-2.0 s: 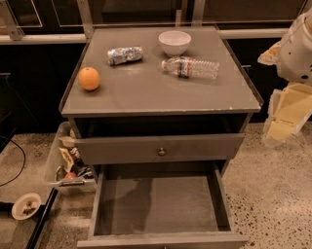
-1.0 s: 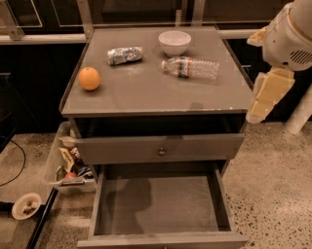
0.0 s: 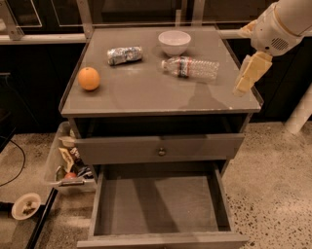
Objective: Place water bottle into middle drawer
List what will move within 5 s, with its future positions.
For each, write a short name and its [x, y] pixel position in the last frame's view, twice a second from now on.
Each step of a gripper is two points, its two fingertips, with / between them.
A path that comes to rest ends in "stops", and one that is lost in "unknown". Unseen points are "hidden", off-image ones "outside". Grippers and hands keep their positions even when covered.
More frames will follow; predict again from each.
robot gripper with yellow fingers: [236, 94]/[238, 33] [233, 90]/[236, 30] [229, 87]/[234, 27] [223, 81]/[231, 24] [216, 74]/[229, 21] [210, 76]/[224, 26] [204, 82]/[218, 36] [201, 86]/[213, 43] [197, 90]/[208, 51] [196, 89]/[202, 60] [195, 86]/[198, 65]

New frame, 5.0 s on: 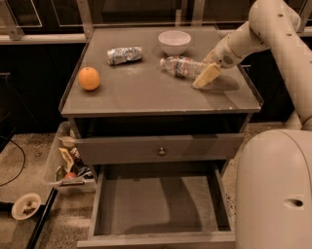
clear plastic water bottle: [188, 69] [187, 69] [186, 69] [192, 65] [200, 73] [208, 88] [216, 104] [214, 119] [212, 135] [209, 150] [201, 165]
robot gripper with yellow fingers: [195, 86]/[198, 65] [195, 86]/[198, 65] [195, 86]/[198, 66] [201, 80]/[206, 60] [209, 89]/[214, 68] [218, 105]/[223, 82] [227, 122]/[231, 97] [225, 137]/[228, 112] [224, 151]/[226, 127] [220, 166]/[221, 143] [211, 180]/[212, 159]

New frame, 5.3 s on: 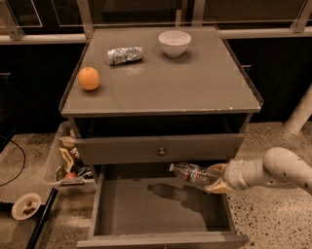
clear plastic water bottle: [196, 175] [194, 176] [187, 182] [180, 187] [174, 191] [174, 191] [173, 192] [172, 197] stops
robot gripper with yellow fingers: [206, 189]/[207, 169] [203, 191]/[204, 171] [196, 195]/[197, 177] [189, 200]/[191, 181] [183, 203]/[186, 185] [183, 203]/[186, 185] [182, 205]/[185, 185] [184, 213]/[188, 180] [190, 216]/[194, 176] [198, 217]/[202, 171] [207, 217]/[210, 167]

